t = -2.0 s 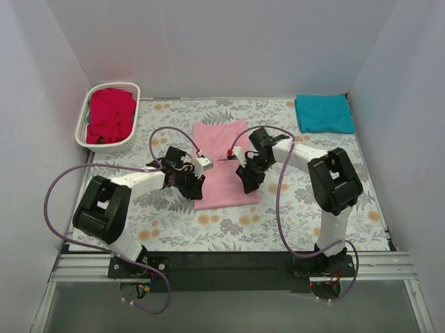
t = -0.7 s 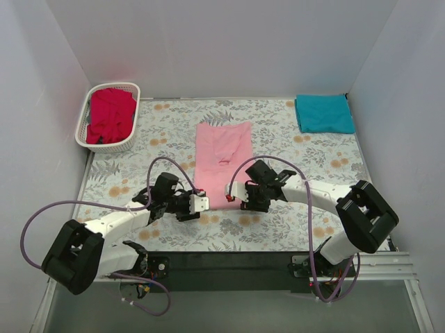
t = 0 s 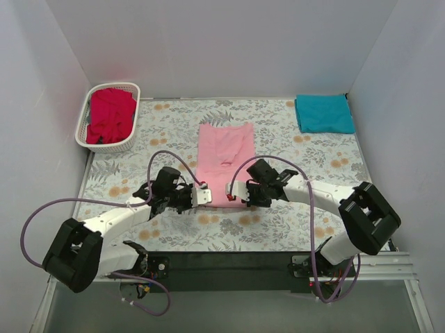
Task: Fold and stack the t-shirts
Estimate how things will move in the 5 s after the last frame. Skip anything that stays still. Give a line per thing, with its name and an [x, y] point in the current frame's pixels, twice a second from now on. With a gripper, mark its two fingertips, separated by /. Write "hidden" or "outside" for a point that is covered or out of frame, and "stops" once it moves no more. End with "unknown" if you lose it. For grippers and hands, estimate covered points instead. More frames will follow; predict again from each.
pink t-shirt: [226, 166] [227, 180] [227, 182] [227, 180] [225, 197] [223, 212] stops
robot's left gripper: [200, 209]/[200, 209] [197, 217]/[197, 217] [202, 178]/[202, 178] [203, 173]/[203, 173] [196, 197]/[200, 199] [212, 197]/[216, 202] [224, 204]/[226, 209] [222, 207]/[224, 211] [223, 204]/[226, 210] [226, 207]/[226, 207] [226, 200]/[226, 200]
robot's right gripper: [255, 202]/[255, 202] [260, 211]/[260, 211] [256, 180]/[256, 180] [253, 174]/[253, 174] [254, 208]/[253, 203] [236, 178]/[237, 177] [225, 189]/[226, 188] [225, 197]/[226, 196] stops

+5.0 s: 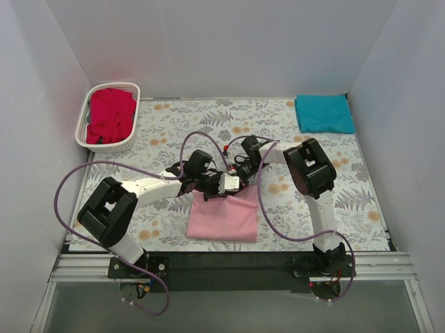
robot's left gripper: [226, 201]/[226, 201] [225, 191]/[225, 191] [225, 199]/[225, 199] [225, 196]/[225, 196] [229, 184]/[229, 184] [227, 186]/[227, 186] [222, 171]/[226, 176] [199, 169]/[206, 167] [198, 177]/[205, 174] [199, 180]/[205, 177] [203, 176]/[204, 176]
robot's right gripper: [226, 198]/[226, 198] [226, 197]/[226, 197] [223, 183]/[223, 183] [226, 194]/[226, 194] [226, 195]/[226, 195] [225, 184]/[226, 182] [242, 155]/[247, 150] [255, 180]/[259, 176] [252, 185]/[256, 180] [253, 186]/[257, 182] [253, 186]/[256, 183]

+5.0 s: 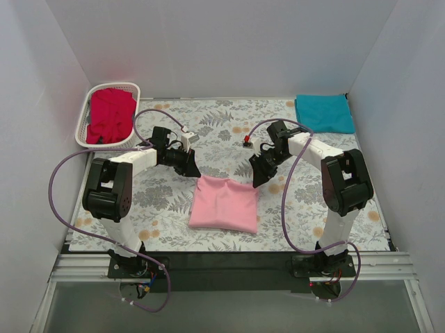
pink t-shirt: [225, 205] [225, 202] [226, 198] [228, 192] [227, 189] [221, 181] [219, 177] stops
robot's left gripper: [203, 176]/[204, 176] [200, 174]/[200, 174] [198, 173]/[198, 173] [194, 161]/[203, 155] [210, 172]/[217, 155] [202, 159]/[207, 142] [211, 177]/[215, 156] [205, 190]/[209, 169] [227, 194]/[233, 174] [226, 195]/[232, 176] [206, 193]/[210, 175]
robot's right gripper: [253, 186]/[256, 183] [257, 184]/[257, 184] [256, 171]/[256, 171] [250, 155]/[262, 145] [236, 167]/[245, 166] [238, 154]/[247, 154] [228, 180]/[235, 183] [233, 181]/[242, 187] [241, 172]/[249, 176] [244, 172]/[251, 177] [225, 189]/[233, 194]

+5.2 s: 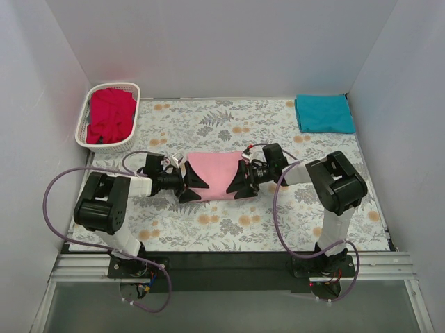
robot's left gripper: [204, 196]/[208, 178] [201, 167]/[203, 152] [202, 154]/[203, 140] [193, 142]/[195, 126] [226, 165]/[238, 173] [242, 200]/[247, 207] [242, 197]/[246, 203] [246, 199]/[246, 199] [248, 192]/[248, 192] [249, 188]/[249, 188] [248, 187]/[248, 187]
robot's right gripper: [227, 191]/[234, 196] [225, 153]/[230, 154] [226, 149]/[234, 153] [234, 136]/[244, 138] [255, 130]/[272, 119] [262, 175]/[278, 176] [264, 179]/[277, 186] [262, 179]/[272, 188] [253, 175]/[261, 185] [241, 170]/[248, 181] [240, 163]/[243, 170]

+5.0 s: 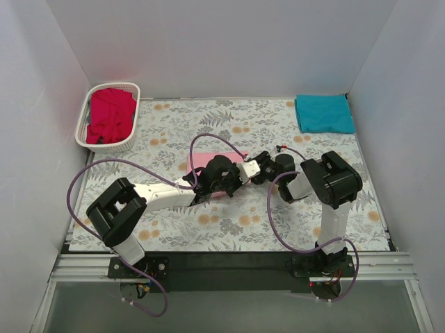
pink t-shirt: [218, 175] [219, 176] [248, 153] [279, 129] [296, 111] [301, 106] [310, 98] [311, 98] [318, 99] [321, 105] [321, 107]
robot's left gripper: [248, 187]/[248, 187] [245, 188]/[249, 190] [221, 171]/[237, 175] [213, 179]/[230, 180] [212, 179]/[230, 180] [212, 181]/[230, 182] [212, 181]/[231, 182] [212, 182]/[231, 183] [212, 183]/[231, 184] [213, 184]/[232, 185] [214, 187]/[233, 187]
robot's right gripper: [240, 163]/[243, 170] [241, 165]/[241, 165] [260, 134]/[260, 134] [292, 109]/[292, 109] [305, 87]/[305, 87] [309, 83]/[309, 83] [317, 76]/[317, 76] [317, 76]/[318, 76] [328, 75]/[328, 75] [333, 85]/[333, 85] [337, 87]/[337, 87]

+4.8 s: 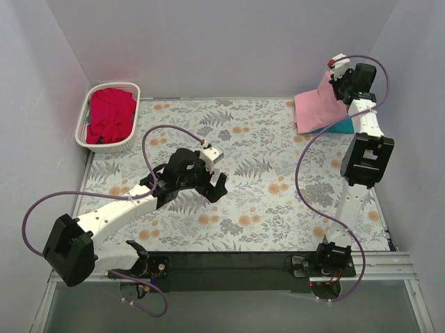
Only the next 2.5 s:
robot's left gripper: [213, 185]/[232, 186] [213, 188]/[232, 188] [214, 185]/[233, 185] [209, 168]/[228, 161] [177, 169]/[195, 157] [171, 189]/[189, 176]
robot's right gripper: [336, 86]/[336, 86] [338, 84]/[338, 84] [331, 94]/[350, 82] [332, 76]/[357, 64] [307, 144]/[326, 139] [288, 179]/[307, 170]

